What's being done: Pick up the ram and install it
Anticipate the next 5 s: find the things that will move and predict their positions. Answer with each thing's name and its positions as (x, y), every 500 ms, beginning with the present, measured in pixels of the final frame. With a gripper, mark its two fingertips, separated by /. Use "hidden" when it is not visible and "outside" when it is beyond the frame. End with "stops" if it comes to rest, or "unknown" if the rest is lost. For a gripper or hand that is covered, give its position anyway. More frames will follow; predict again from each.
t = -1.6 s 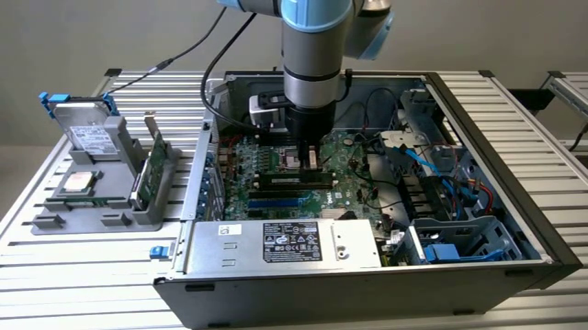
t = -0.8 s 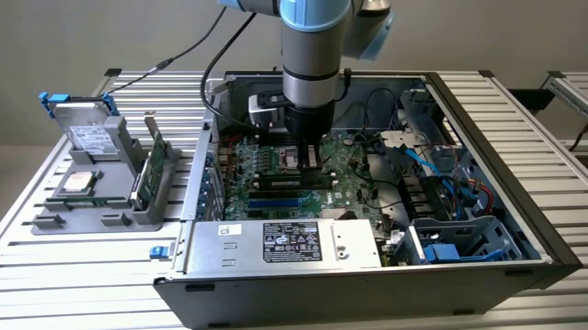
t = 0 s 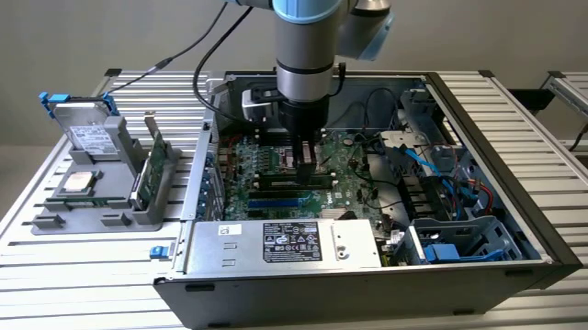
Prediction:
gripper: (299, 166)/(301, 180) (299, 166)/(300, 174) (299, 169)/(299, 169) (299, 169)/(299, 169) (299, 169)/(299, 169) (299, 169)/(299, 169) (297, 170)/(297, 170) stops

